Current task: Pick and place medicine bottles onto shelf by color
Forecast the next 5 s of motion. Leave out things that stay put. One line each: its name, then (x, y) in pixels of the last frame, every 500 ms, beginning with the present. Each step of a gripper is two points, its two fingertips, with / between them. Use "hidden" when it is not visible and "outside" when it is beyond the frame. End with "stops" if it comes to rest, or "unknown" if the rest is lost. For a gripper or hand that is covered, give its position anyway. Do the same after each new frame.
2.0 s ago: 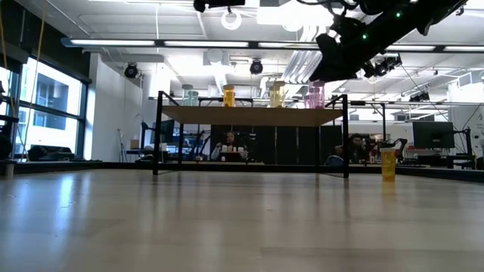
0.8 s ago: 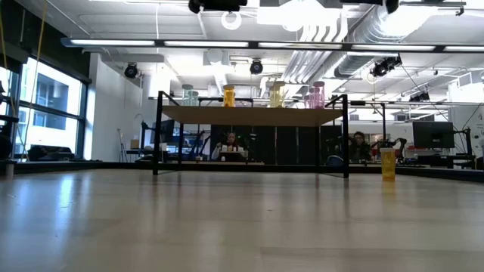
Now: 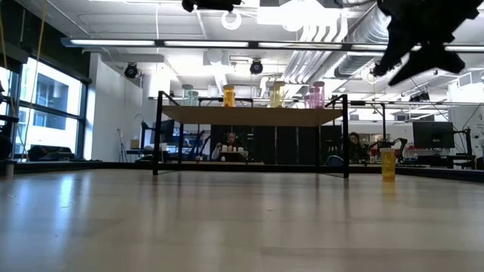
robot's right gripper: (377, 76)/(388, 85) (390, 110)/(404, 119) (398, 107)/(412, 118) (411, 117)/(425, 126) (420, 134)/(435, 139) (427, 139)/(441, 142) (418, 138)/(430, 139) (416, 145)/(427, 145) (408, 136)/(418, 135) (401, 134)/(417, 137) (402, 110)/(414, 116)

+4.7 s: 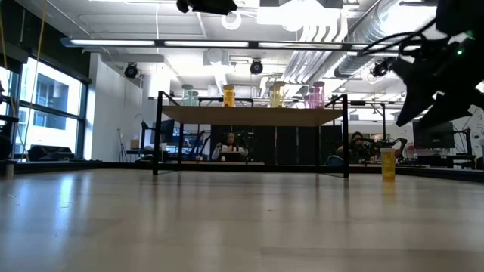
robot's right gripper: (397, 126)/(413, 131) (406, 109)/(417, 115) (401, 108)/(409, 112) (397, 124)/(406, 127) (393, 142)/(405, 143) (382, 159)/(397, 160) (374, 161)/(396, 165) (377, 160)/(400, 162) (377, 161)/(395, 162) (381, 163)/(393, 164) (387, 164)/(395, 165)

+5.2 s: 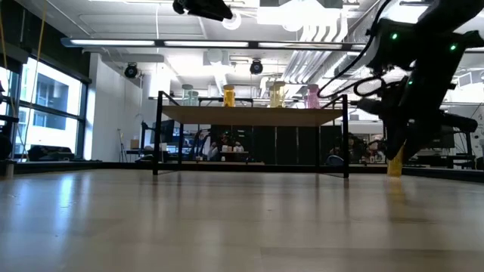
orange medicine bottle: (396, 159) (362, 112) (312, 43) (278, 5) hidden hidden hidden (237, 4) (226, 11) (222, 22) (225, 27)
robot's left gripper: (223, 19)/(231, 17) (221, 33)/(227, 30) (230, 25)/(230, 14) (232, 15)/outside (236, 6)/outside (238, 2)/outside outside (238, 1)/outside (222, 23)/(226, 20) (216, 33)/(222, 30) (221, 44)/(226, 41)
robot's right gripper: (390, 160)/(400, 162) (363, 113)/(370, 117) (309, 38)/(314, 46) outside/(275, 5) outside outside outside outside/(249, 4) outside/(263, 13) outside (236, 4)/(238, 21)

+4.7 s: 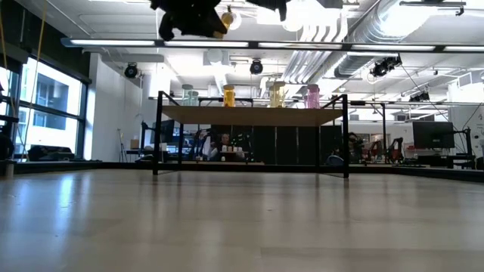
orange medicine bottle: (224, 26) (226, 27) (228, 29) (230, 30) (230, 32) (230, 34) (227, 62) (228, 83) (229, 91) stops
robot's left gripper: (220, 34)/(226, 30) (224, 43)/(229, 41) (228, 37)/(232, 34) (228, 37)/(232, 34) (227, 38)/(233, 34) (203, 34)/(212, 25) (182, 30)/(191, 21) (180, 35)/(188, 27) stops
robot's right gripper: outside (232, 10)/(234, 25) (230, 15)/(231, 30) (230, 18)/(231, 26) (230, 20)/(231, 28) (230, 24)/(232, 30) (223, 54)/(226, 59) (224, 75)/(227, 78) (225, 83)/(228, 86) (224, 87)/(228, 89) (225, 88)/(229, 90)

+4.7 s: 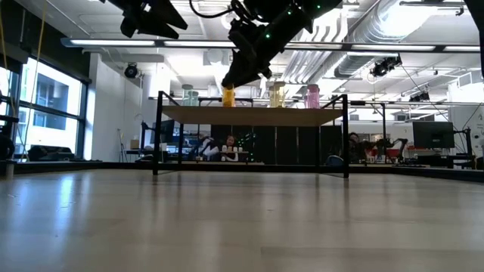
robot's left gripper: (179, 36)/(187, 29) (179, 37)/(187, 29) (179, 37)/(187, 29) (179, 37)/(187, 29) (178, 38)/(186, 31) (179, 38)/(186, 32) (180, 25)/(189, 20) (177, 28)/(187, 25) stops
robot's right gripper: (225, 88)/(229, 90) (226, 90)/(231, 93) (225, 88)/(230, 91) (227, 83)/(232, 86) (231, 65)/(237, 70) (256, 24)/(262, 30) (286, 4)/(293, 10) (308, 29)/(321, 39) (304, 60)/(320, 66) (304, 79)/(321, 83) (306, 86)/(323, 89)

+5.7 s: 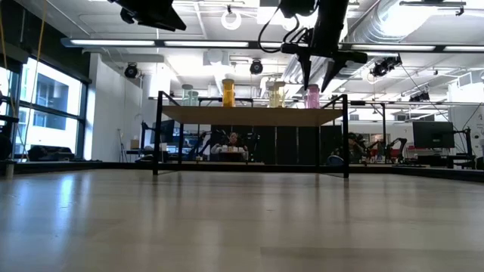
robot's right gripper: (307, 91)/(322, 93) (308, 91)/(318, 92) (314, 86)/(323, 87) (317, 86)/(326, 87) (314, 86)/(322, 87) (314, 89)/(322, 89) (312, 88)/(324, 89) (310, 85)/(322, 86) (309, 64)/(321, 66) (318, 40)/(329, 43) (357, 41)/(372, 44)

